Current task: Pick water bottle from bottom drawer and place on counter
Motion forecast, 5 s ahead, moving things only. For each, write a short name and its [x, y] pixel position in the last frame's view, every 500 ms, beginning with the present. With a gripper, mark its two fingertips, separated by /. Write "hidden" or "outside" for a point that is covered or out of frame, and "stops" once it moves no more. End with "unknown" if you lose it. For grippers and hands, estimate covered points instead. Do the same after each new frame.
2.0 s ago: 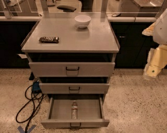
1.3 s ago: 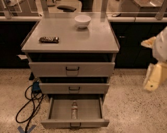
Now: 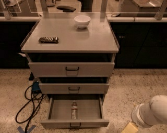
robot gripper: [121, 132]/[134, 105] [119, 132]/[132, 108] [117, 132]/[129, 109] [102, 132]/[107, 107] [93, 132]/[96, 107] [87, 132]/[89, 109] [82, 132]/[87, 105] [82, 121]/[90, 97] [81, 117]/[91, 95] [79, 117]/[87, 94] [74, 115]/[82, 93]

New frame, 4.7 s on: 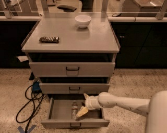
robot gripper: [77, 116]/[84, 94] [73, 114]/[81, 93] [71, 115]/[79, 95] [70, 117]/[77, 98] [68, 119]/[78, 101] [68, 118]/[80, 102] [67, 117]/[79, 103] [65, 116]/[79, 103] [65, 116]/[79, 103] [65, 115]/[78, 104] [65, 115]/[77, 104]

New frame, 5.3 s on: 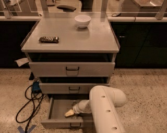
clear plastic water bottle: [75, 110] [72, 111] [71, 111] [71, 111] [72, 110] [69, 112] [65, 115] [67, 112] [67, 108] [66, 90] [67, 84]
robot gripper: [65, 115]/[77, 104] [67, 114]/[74, 106] [68, 113]/[73, 107] [68, 112]/[72, 107] [70, 112]/[73, 107] [67, 115]/[70, 108] [63, 118]/[66, 110] [66, 115]/[69, 106] [66, 110]/[69, 103] [65, 93]/[68, 85] [65, 87]/[69, 79]

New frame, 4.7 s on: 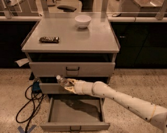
clear plastic water bottle: [66, 84] [67, 83] [69, 83] [76, 78] [77, 72] [71, 62] [58, 42] [44, 24] [32, 11] [36, 9] [46, 6]
robot gripper: [64, 88]/[68, 79] [66, 87]/[69, 79] [68, 87]/[70, 78] [75, 83]/[78, 73] [76, 78]/[79, 68] [71, 67]/[74, 57] [58, 49]/[61, 36] [46, 33]/[48, 16] [35, 21]/[36, 3] [39, 19]/[40, 1] [48, 16]/[50, 0]

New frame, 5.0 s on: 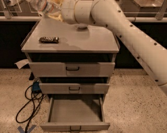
clear plastic water bottle: [46, 6] [64, 3] [76, 1] [85, 2] [87, 4] [91, 7] [98, 14] [100, 24] [98, 25] [94, 26] [89, 26]
robot gripper: [48, 16]/[50, 0] [62, 7]/[64, 0] [72, 3]/[77, 0] [80, 2]/[86, 0] [83, 4]/[89, 0] [87, 7]/[92, 2] [94, 15]/[100, 8] [96, 24]/[102, 18] [94, 25]/[100, 19] [91, 26]/[96, 20] [87, 25]/[93, 20]

